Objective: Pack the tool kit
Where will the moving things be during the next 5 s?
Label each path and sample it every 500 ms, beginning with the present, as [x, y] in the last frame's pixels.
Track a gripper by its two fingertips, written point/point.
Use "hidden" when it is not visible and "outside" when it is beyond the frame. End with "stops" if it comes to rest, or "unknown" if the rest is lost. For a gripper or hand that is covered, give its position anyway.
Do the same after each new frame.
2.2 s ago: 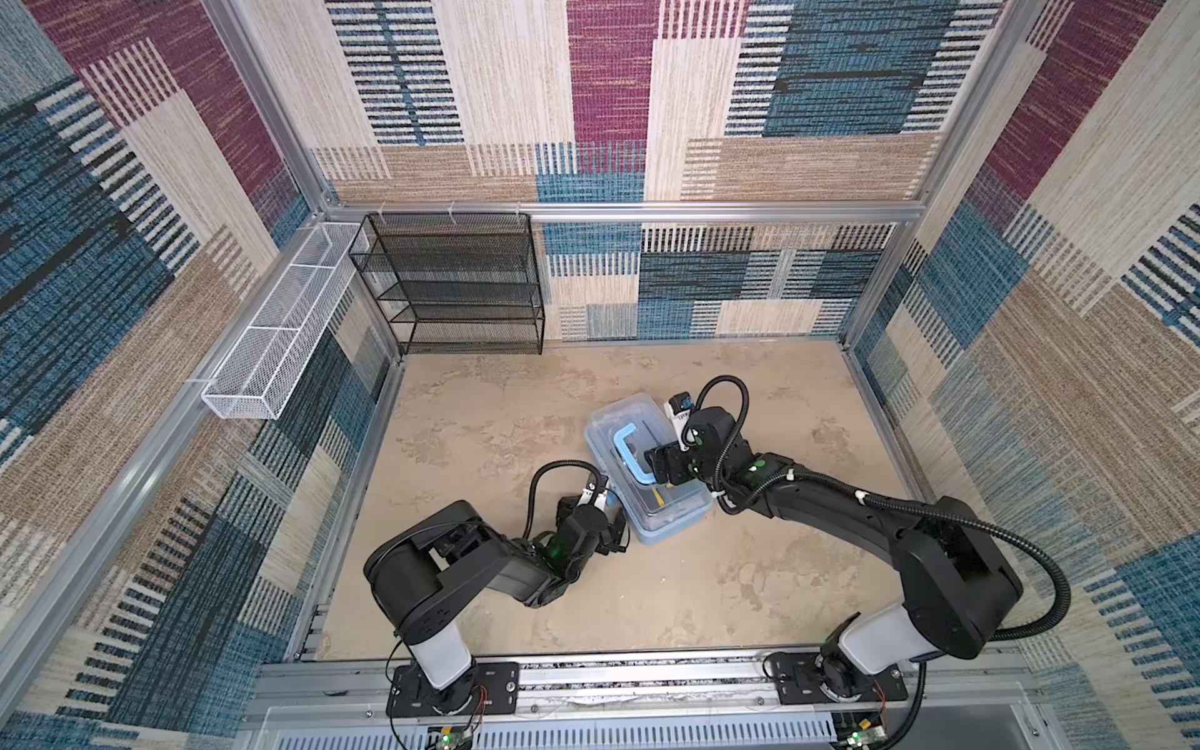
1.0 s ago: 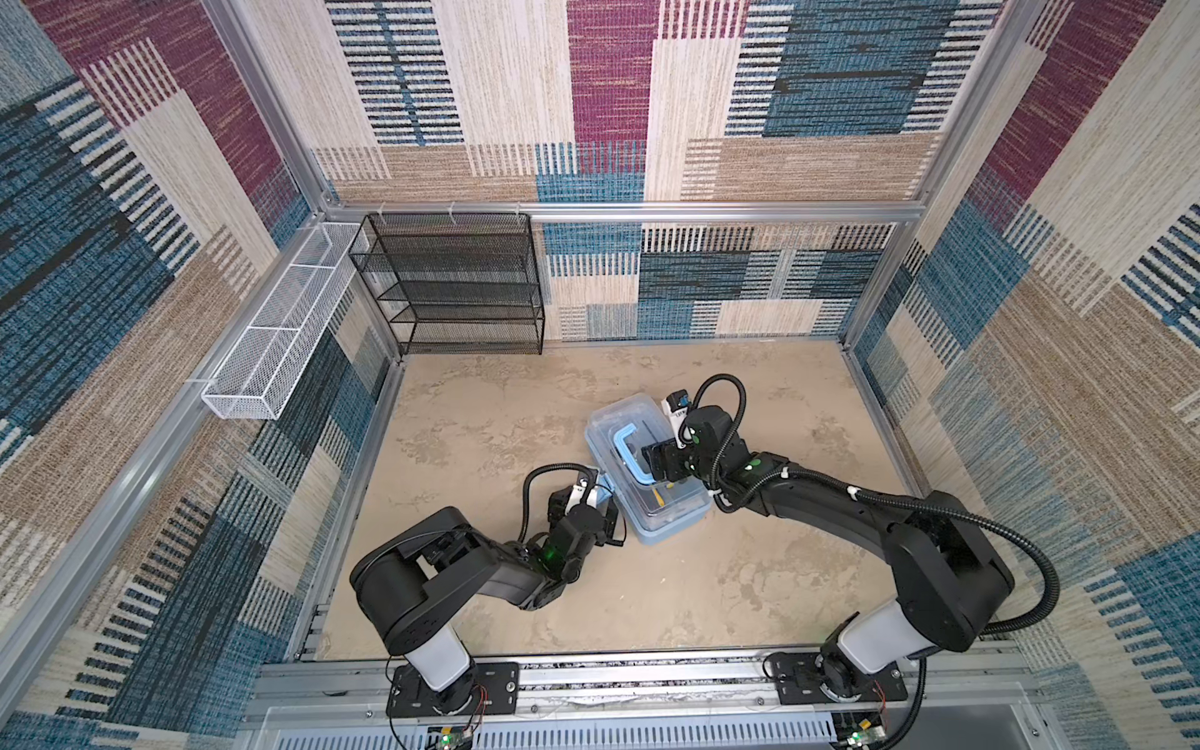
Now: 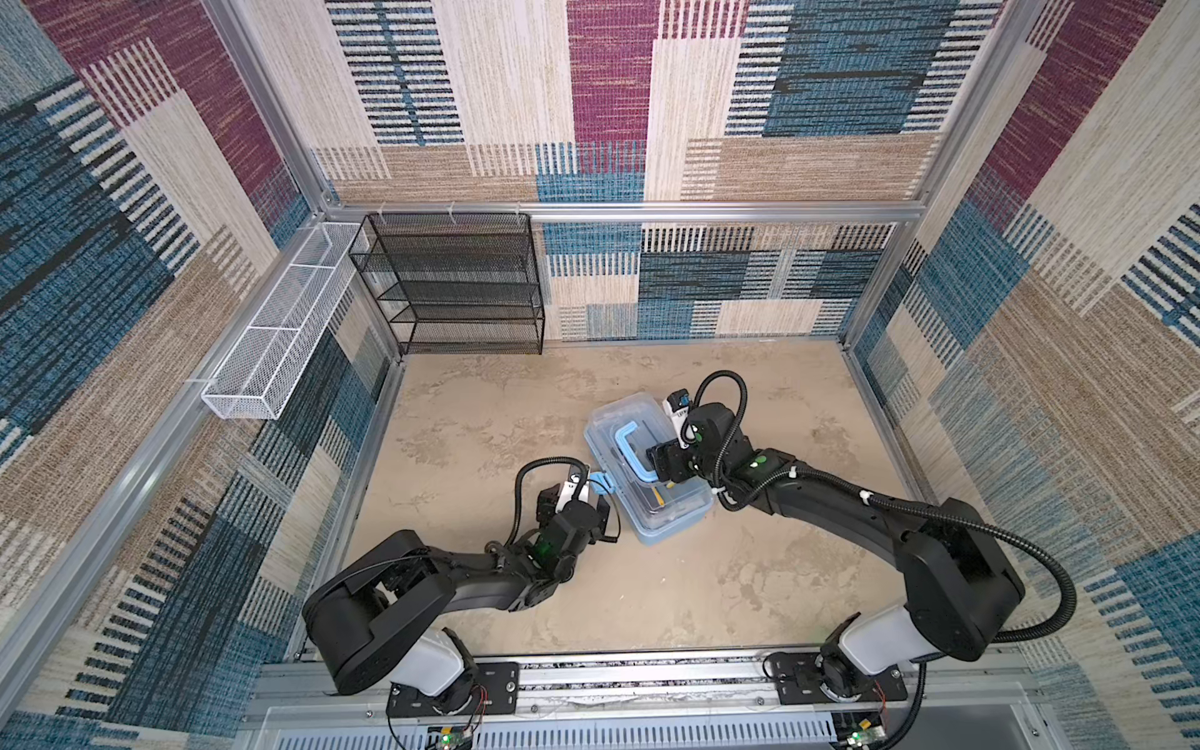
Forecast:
robot's right gripper: [649, 452]/[684, 438] [643, 451]/[678, 437] [647, 445]/[686, 429] [639, 444]/[666, 432] [615, 447]/[622, 443] [607, 456]/[608, 455] [600, 465]/[602, 464] stops

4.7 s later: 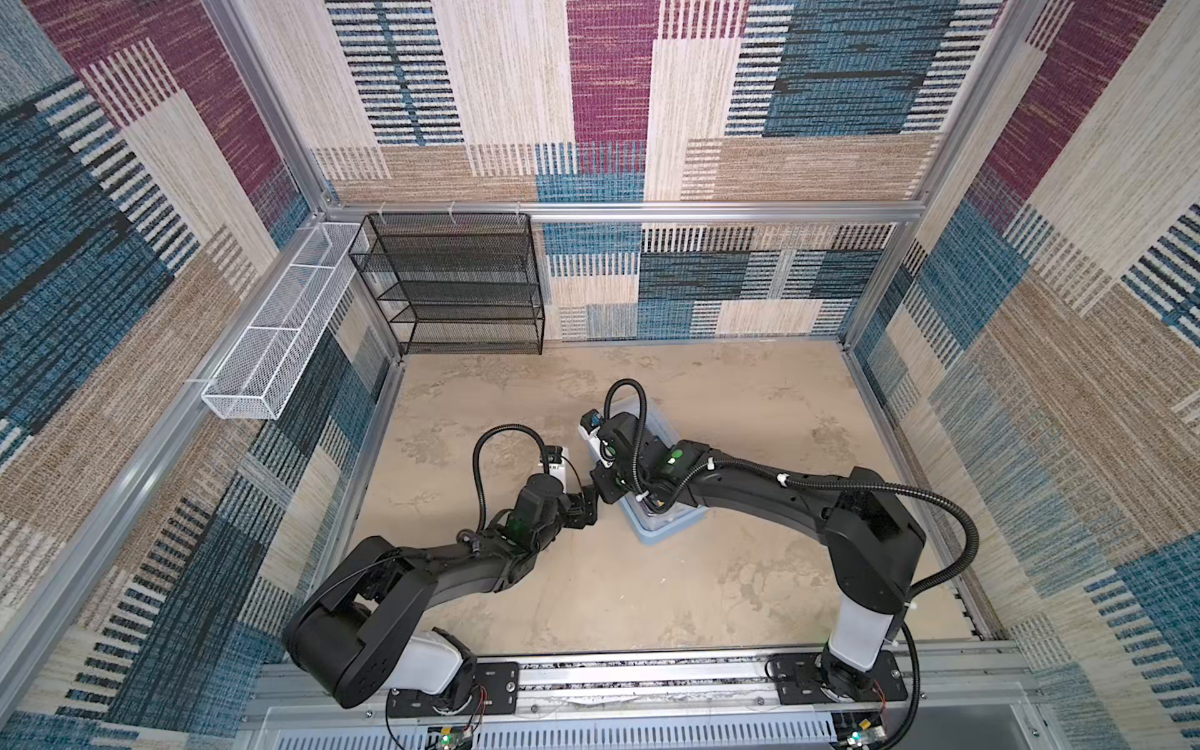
robot's right gripper: [598, 470]/[600, 469] [600, 469]/[603, 467] [604, 461]/[611, 457] [616, 455]/[625, 451] [608, 460]/[612, 458] stops

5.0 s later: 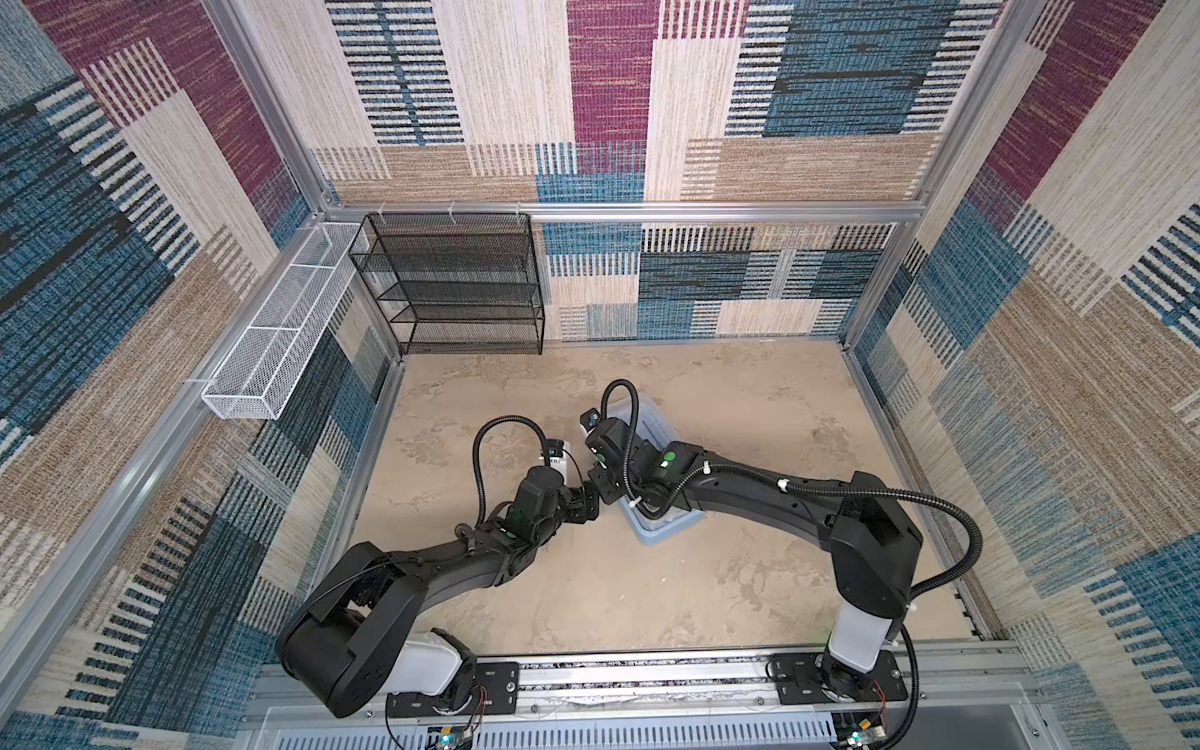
robot's right gripper: [601, 468]/[609, 463] [603, 465]/[609, 461] [604, 470]/[608, 467] [602, 472]/[606, 470] [602, 473]/[606, 470] [602, 474]/[605, 472] [601, 475]/[605, 472] [601, 476]/[605, 473] [606, 464]/[611, 461] [632, 457]/[638, 455] [649, 457]/[656, 454]

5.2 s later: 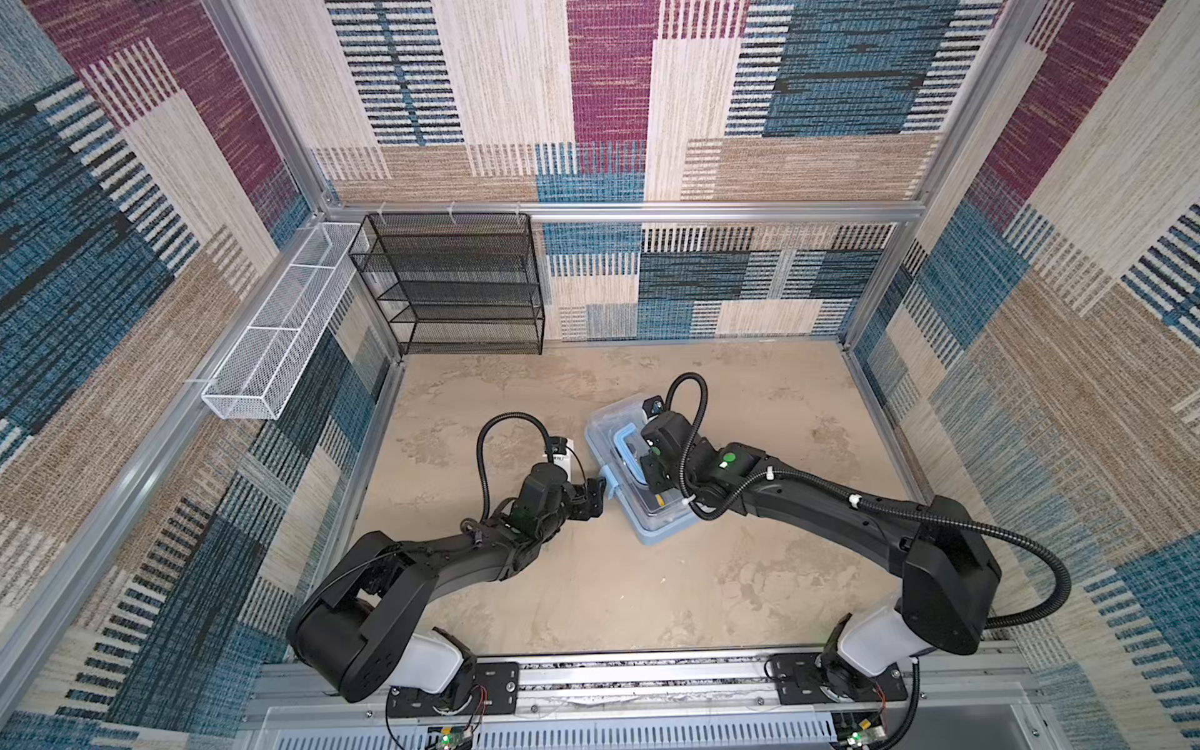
robot's left gripper: [569, 479]/[604, 481] [569, 483]/[604, 484] [568, 486]/[604, 487] [569, 487]/[604, 488] [570, 486]/[605, 487] [573, 484]/[607, 485] [572, 486]/[607, 487] [554, 482]/[597, 482] [540, 482]/[586, 481] stops
robot's right gripper: [653, 457]/[659, 454] [658, 456]/[664, 454] [661, 445]/[691, 435] [653, 456]/[688, 439] [648, 457]/[679, 440] [648, 456]/[677, 440] [648, 454]/[678, 439] [655, 450]/[692, 436] [678, 439]/[724, 424] [749, 444]/[801, 441] [786, 446]/[840, 452]

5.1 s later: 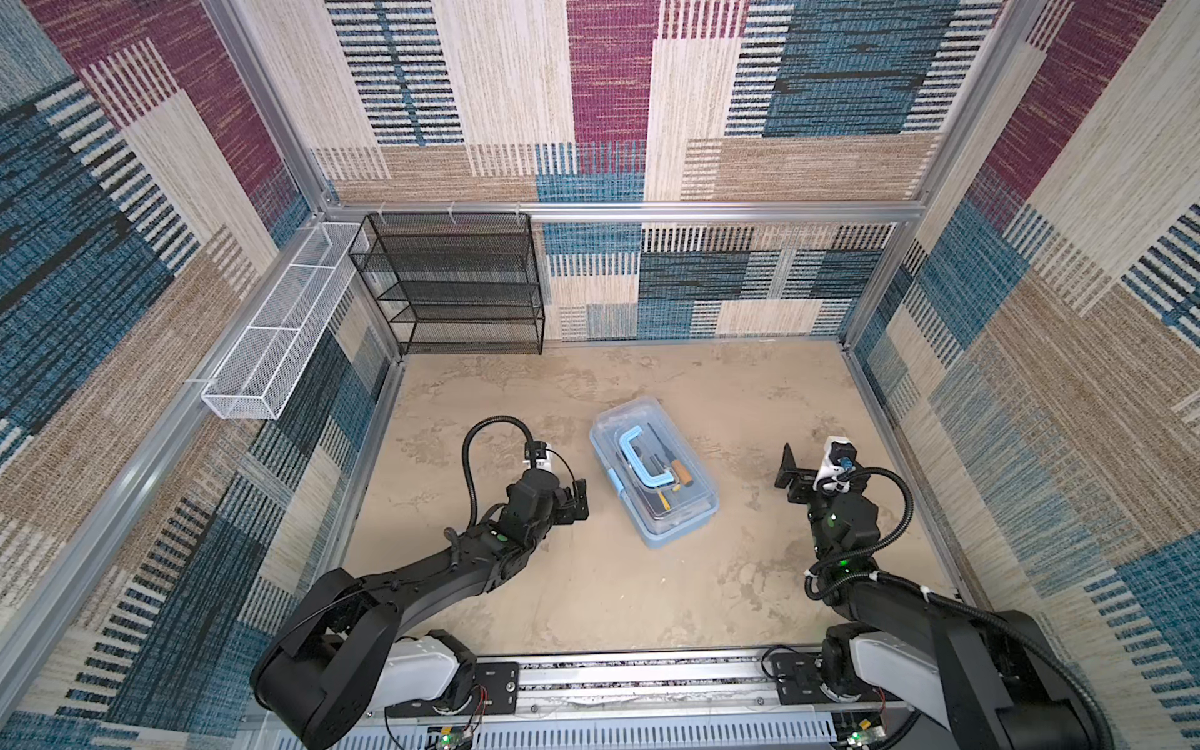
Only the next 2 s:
robot's left gripper: [538, 485]/[584, 483] [524, 484]/[572, 483] [454, 471]/[508, 463] [441, 461]/[491, 456] [443, 450]/[490, 446]
robot's right gripper: [787, 446]/[840, 451] [772, 440]/[820, 441] stops

